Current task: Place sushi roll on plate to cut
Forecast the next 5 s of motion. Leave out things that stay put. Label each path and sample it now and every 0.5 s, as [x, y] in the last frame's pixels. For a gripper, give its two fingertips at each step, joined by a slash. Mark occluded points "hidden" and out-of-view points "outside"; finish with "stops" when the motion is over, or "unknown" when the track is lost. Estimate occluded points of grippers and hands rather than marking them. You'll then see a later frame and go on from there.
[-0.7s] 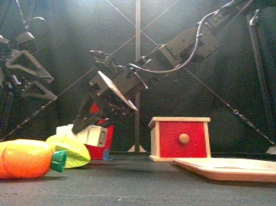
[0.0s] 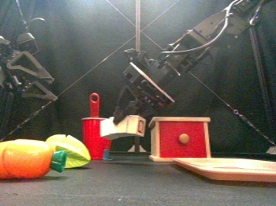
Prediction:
toy sushi roll: [123, 127] [178, 114] [215, 112] [227, 126] [237, 128] [235, 135] [240, 141] [243, 146] [243, 149] [240, 143] [236, 143]
right gripper: [116, 124]/[128, 122] [167, 113]/[181, 110] [201, 111]/[219, 108] [211, 121]/[234, 117] [219, 124]/[243, 120] [216, 130]/[242, 126] [220, 137]/[247, 132] [223, 142]/[250, 137] [223, 145]/[250, 141] [221, 139]/[247, 135] [213, 135]/[247, 133]

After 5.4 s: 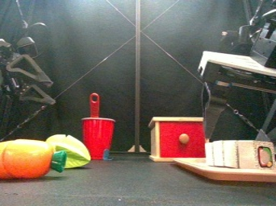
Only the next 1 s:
right gripper: [207, 139]/[257, 141] [205, 129]/[252, 135] [203, 121]/[248, 130]

